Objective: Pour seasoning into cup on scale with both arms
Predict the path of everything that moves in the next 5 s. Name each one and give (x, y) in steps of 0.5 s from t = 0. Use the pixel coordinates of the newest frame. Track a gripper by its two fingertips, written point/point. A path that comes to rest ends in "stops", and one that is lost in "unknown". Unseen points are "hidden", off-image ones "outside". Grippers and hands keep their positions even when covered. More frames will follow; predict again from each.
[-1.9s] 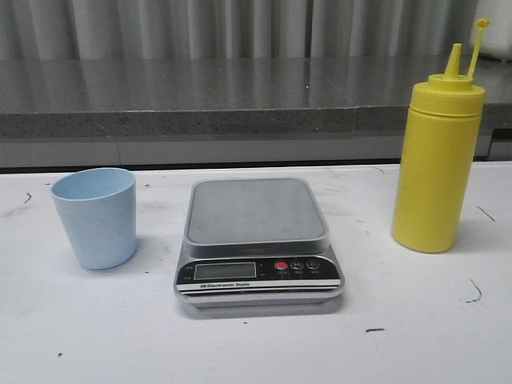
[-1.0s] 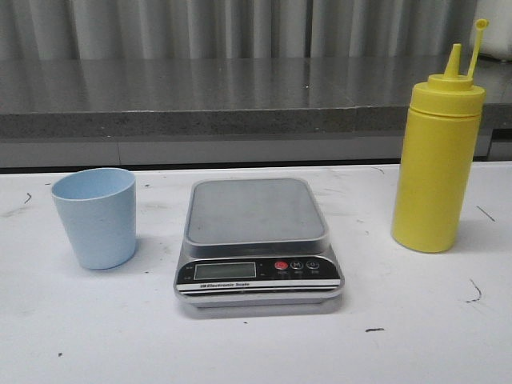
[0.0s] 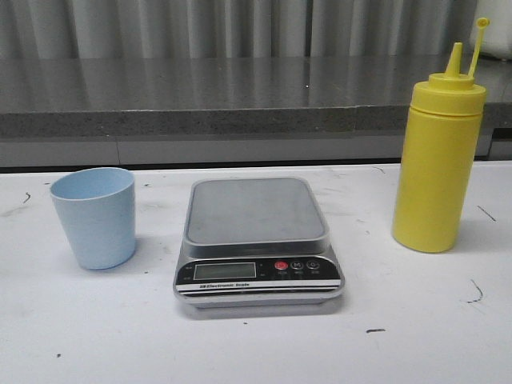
light blue cup: (97, 218) (97, 218) (97, 218) (97, 218) (97, 218) (98, 216) (117, 200) (213, 160) (246, 166) (250, 172) (250, 172)
robot's left gripper: outside outside outside outside (73, 108)/(123, 121) (113, 207)/(136, 216) (128, 194)/(130, 195) (236, 130)/(238, 131) (266, 167)/(271, 168) (248, 136)/(284, 145) (257, 57)/(269, 59)

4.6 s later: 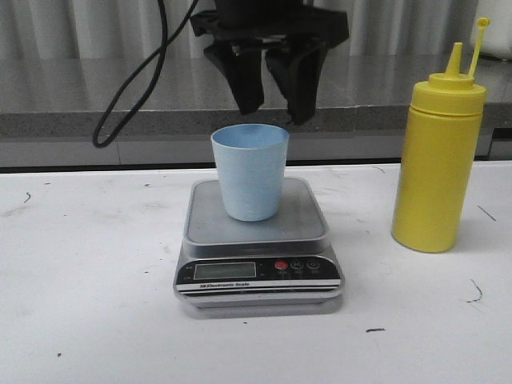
yellow squeeze bottle: (437, 160) (437, 160) (437, 160) (437, 160) (437, 160) (437, 160) (437, 160) (437, 160) (440, 158) (440, 156) (426, 138)
robot's left gripper: (254, 111)/(290, 119) (240, 39)/(244, 39) (43, 32)/(43, 32) outside outside outside outside outside outside outside outside
robot's right gripper: outside outside outside outside outside outside (438, 177)/(499, 176) (414, 178)/(470, 181) (407, 170)/(461, 174) (405, 170)/(455, 182) (388, 172)/(433, 175)

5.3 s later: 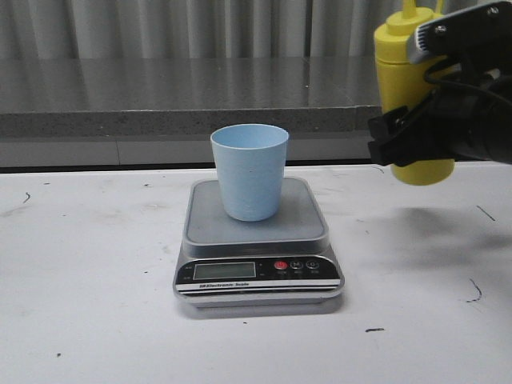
yellow squeeze bottle: (415, 94) (374, 59) (356, 34) (354, 23) (377, 41) (378, 58) (380, 78) (414, 133) (424, 151) (428, 155) (430, 156)
robot's right gripper: (384, 126)/(428, 112) (371, 99)/(394, 57) (366, 34)/outside (366, 35)/outside (367, 63)/(404, 36) (346, 76)/(388, 76) (345, 89)/(387, 90) (388, 151)/(434, 153) (387, 165)/(433, 166) (392, 165)/(444, 165) (404, 199)/(459, 193)

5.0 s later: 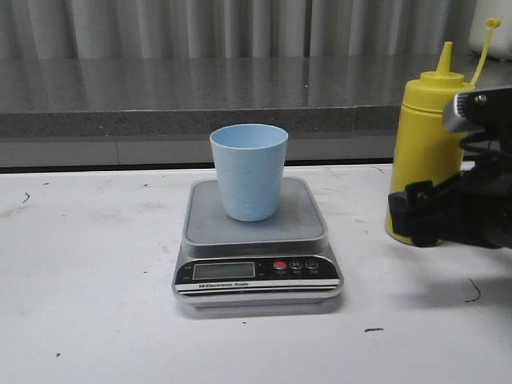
robot's right gripper: (404, 198)/(458, 192) (453, 261)/(479, 257) (489, 226)/(489, 226) (506, 151)/(506, 151) outside outside outside stops

